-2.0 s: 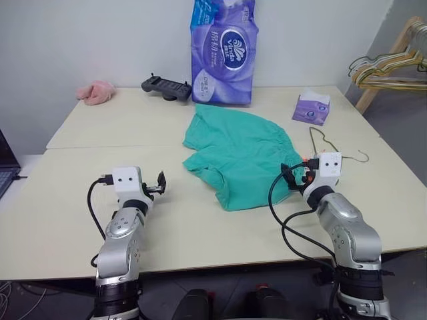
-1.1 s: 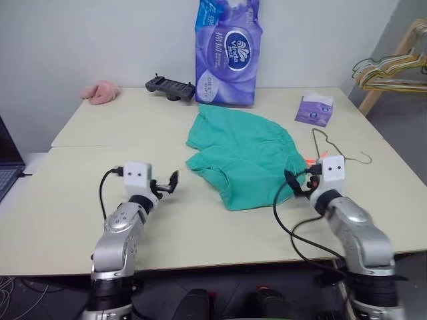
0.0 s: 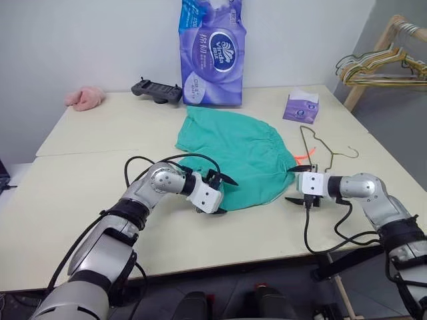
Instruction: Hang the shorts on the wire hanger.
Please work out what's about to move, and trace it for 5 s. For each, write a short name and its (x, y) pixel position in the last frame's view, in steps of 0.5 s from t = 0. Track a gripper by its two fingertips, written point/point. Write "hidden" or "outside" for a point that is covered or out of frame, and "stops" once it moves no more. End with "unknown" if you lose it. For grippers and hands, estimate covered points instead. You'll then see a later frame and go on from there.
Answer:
green shorts: (234, 159) (231, 159) (228, 159) (212, 123) (195, 53) (203, 136) (209, 182) (211, 122) (193, 25) (206, 139) (200, 185)
olive green wire hanger: (324, 155) (321, 156) (320, 157) (320, 156) (321, 154) (320, 154) (330, 159) (332, 159) (324, 153) (320, 151) (332, 160)
left gripper: (239, 185)/(227, 212) (227, 189)/(223, 197) (215, 197)/(214, 200) outside outside (151, 208)/(150, 211) (154, 230)/(153, 233) (154, 119)/(155, 125) outside (153, 165)/(153, 169) (143, 232)/(141, 235)
right gripper: (284, 197)/(287, 171) (280, 185)/(280, 174) (274, 177)/(272, 173) (261, 130)/(261, 127) (240, 28)/(240, 25) (236, 143)/(236, 140) (248, 214)/(247, 210) (255, 99)/(254, 95) (239, 15)/(240, 11) (241, 166)/(241, 163) (247, 216)/(247, 212)

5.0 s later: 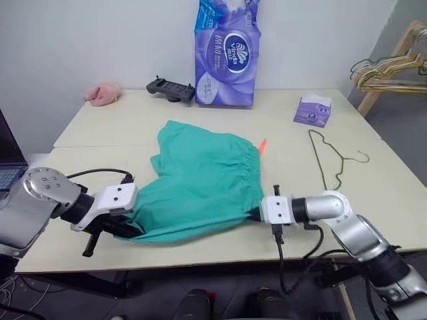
green shorts: (200, 185) (202, 199) (204, 213) (204, 214) (202, 213) (205, 215) (203, 215) (199, 219) stops
olive green wire hanger: (332, 160) (330, 158) (328, 155) (330, 154) (329, 153) (332, 153) (329, 153) (320, 152) (322, 153) stops
left gripper: (143, 232)/(141, 235) (143, 251)/(141, 255) (143, 271)/(141, 274) (146, 260)/(136, 283) (172, 200)/(167, 231) (206, 151)/(224, 165) (246, 164)/(260, 185) (269, 159)/(282, 183) (257, 158)/(271, 180) (254, 157)/(268, 179) (255, 154)/(270, 176)
right gripper: (247, 216)/(247, 212) (253, 237)/(253, 233) (260, 257)/(260, 253) (265, 273)/(260, 253) (272, 257)/(258, 222) (258, 167)/(276, 153) (298, 164)/(325, 150) (321, 167)/(346, 154) (314, 170)/(337, 158) (320, 171)/(343, 161) (324, 172)/(344, 162)

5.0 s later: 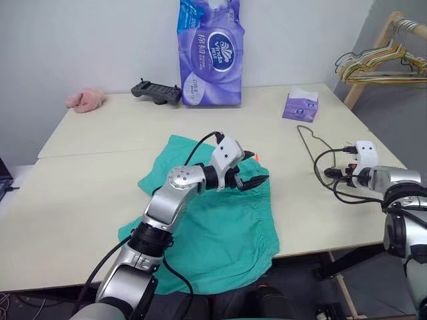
olive green wire hanger: (323, 155) (322, 157) (312, 145) (302, 133) (288, 125) (274, 123) (259, 120) (259, 119) (263, 129) (266, 135) (268, 135)
left gripper: (255, 154)/(270, 176) (254, 154)/(268, 176) (245, 141)/(259, 162) (236, 129)/(249, 149) (232, 124)/(242, 145) (230, 135)/(237, 150) (228, 147)/(232, 156) (229, 147)/(230, 151) (227, 138)/(228, 142) (227, 132)/(227, 136) (228, 131)/(228, 134)
right gripper: (324, 172)/(344, 162) (325, 174)/(336, 169) (328, 157)/(335, 153) (332, 141)/(334, 137) (328, 127)/(328, 124) (313, 119)/(313, 116) (298, 111)/(298, 108) (298, 112)/(298, 99) (292, 127)/(298, 102) (292, 138)/(301, 109) (300, 139)/(304, 125)

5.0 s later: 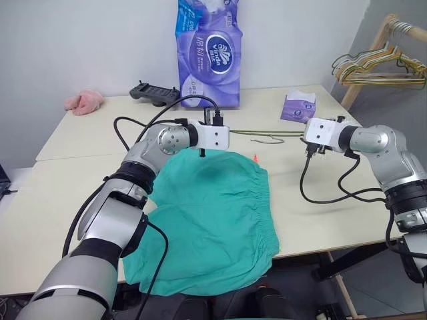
olive green wire hanger: (268, 135) (266, 135) (272, 139) (317, 168) (330, 215) (338, 225) (318, 212) (311, 213) (308, 199) (298, 182) (288, 165)
left gripper: (228, 131)/(228, 134) (226, 129)/(226, 133) (214, 121)/(220, 150) (205, 145)/(216, 172) (216, 185)/(227, 211) (215, 185)/(226, 211) (215, 181)/(227, 207) (214, 179)/(226, 205) (213, 176)/(225, 202) (211, 170)/(224, 196) (210, 163)/(222, 189)
right gripper: (300, 139)/(304, 125) (298, 135)/(299, 132) (311, 150)/(312, 147) (345, 208)/(347, 205) (354, 281)/(355, 277) (365, 291)/(366, 288) (336, 275)/(336, 273) (330, 273)/(331, 270) (323, 253)/(324, 250) (311, 234)/(312, 231) (299, 214)/(300, 211)

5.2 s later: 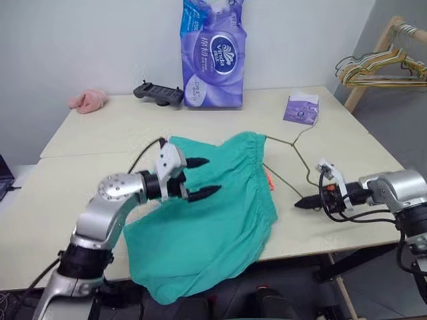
green shorts: (204, 215) (198, 211) (192, 207) (191, 208) (190, 207) (189, 206) (190, 207) (190, 207) (190, 208) (189, 211) (188, 214)
olive green wire hanger: (284, 158) (265, 137) (241, 120) (227, 124) (222, 124) (224, 120) (224, 119) (222, 122) (219, 124) (211, 130) (204, 136)
left gripper: (209, 161)/(222, 187) (205, 128)/(213, 154) (207, 109)/(210, 134) (206, 116)/(209, 139) (206, 115)/(209, 138) (206, 112)/(210, 136) (206, 113)/(210, 137) (208, 122)/(211, 138) (208, 133)/(209, 137) (201, 140)/(201, 144) (193, 147)/(193, 151)
right gripper: (294, 206)/(295, 203) (288, 175)/(289, 172) (280, 145)/(281, 142) (273, 141)/(275, 138) (270, 139)/(272, 136) (270, 139)/(272, 136) (270, 139)/(271, 136) (270, 140)/(271, 136) (271, 138)/(276, 132) (275, 136)/(288, 124) (280, 134)/(300, 115)

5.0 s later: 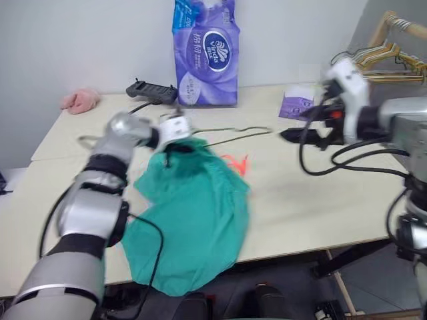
green shorts: (188, 214) (184, 216) (185, 216) (185, 216) (186, 216) (204, 213) (223, 210) (224, 211) (226, 207) (232, 196) (237, 188)
olive green wire hanger: (204, 136) (190, 140) (194, 134) (192, 134) (191, 135) (193, 139) (192, 154) (189, 163) (193, 161) (201, 150) (202, 146)
left gripper: (193, 147)/(193, 151) (182, 155)/(183, 159) (187, 150)/(187, 154) (186, 152)/(186, 154) (185, 152)/(185, 155) (193, 163)/(193, 165) (191, 183)/(191, 185) (185, 189)/(185, 191) (188, 179)/(188, 181) (195, 162)/(195, 165) (195, 160)/(195, 163)
right gripper: (280, 134)/(300, 115) (270, 155)/(288, 142) (234, 188)/(243, 183) (222, 193)/(226, 189) (225, 190)/(226, 187) (255, 176)/(256, 173) (268, 158)/(271, 153) (264, 158)/(267, 151) (253, 159)/(256, 152) (234, 154)/(237, 148) (229, 146)/(231, 141)

